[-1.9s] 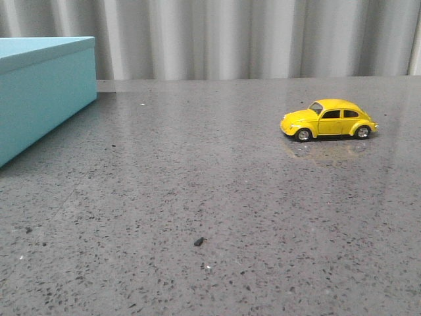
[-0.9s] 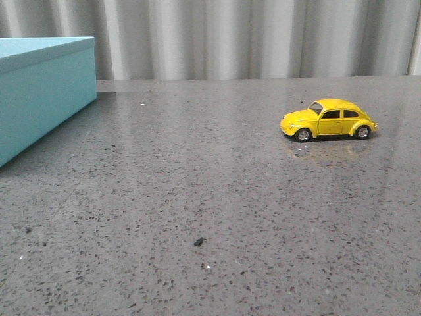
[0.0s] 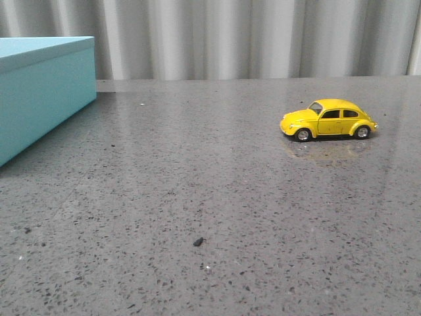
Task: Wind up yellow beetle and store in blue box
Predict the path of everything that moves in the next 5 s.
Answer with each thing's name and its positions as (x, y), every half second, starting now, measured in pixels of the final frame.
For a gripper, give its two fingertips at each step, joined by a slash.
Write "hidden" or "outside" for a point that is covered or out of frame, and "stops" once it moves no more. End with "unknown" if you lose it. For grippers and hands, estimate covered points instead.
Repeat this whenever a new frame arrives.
robot's right gripper: outside outside outside outside outside outside outside (371, 23)/(371, 23) (332, 65)/(332, 65) (319, 80)/(319, 80) (309, 95)/(309, 95)

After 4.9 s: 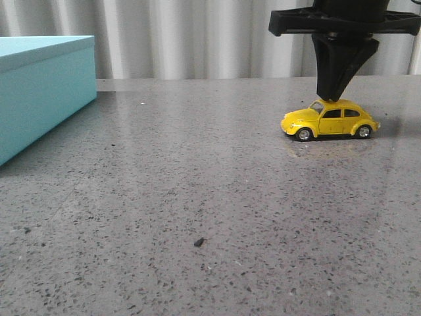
yellow toy beetle car: (330, 120) (326, 120) (345, 119) (354, 118) (359, 118) (288, 121) (160, 126) (93, 128) stops
robot's left gripper: outside outside outside outside outside outside outside outside outside outside (90, 50)/(93, 64)
robot's right gripper: (309, 95)/(309, 95) (308, 98)/(308, 98) (322, 99)/(322, 99) (358, 101)/(358, 101) (381, 99)/(381, 99) (379, 1)/(379, 1) outside outside outside outside outside

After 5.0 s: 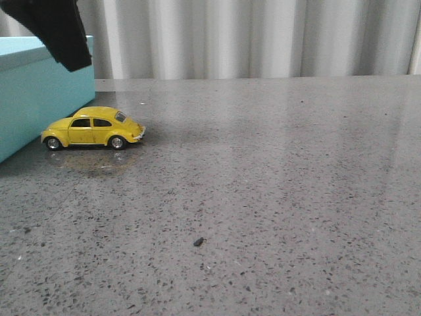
robot's left gripper: (90, 50)/(93, 64) (106, 73)/(100, 91) (114, 100)/(107, 119) (112, 106)/(104, 126) (112, 117)/(104, 137) (108, 121)/(103, 135) (104, 120)/(98, 132) (131, 34)/(132, 43) outside outside outside

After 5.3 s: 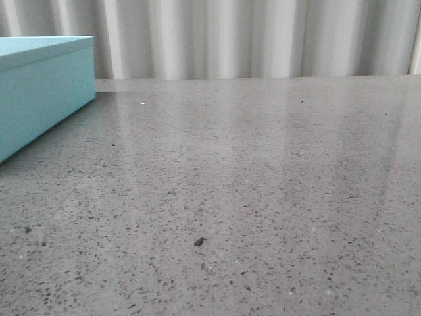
robot's left gripper: outside/(3, 91) (2, 111)/(15, 113) (1, 110)/(18, 114) (0, 58)/(9, 59) outside outside outside outside outside outside outside

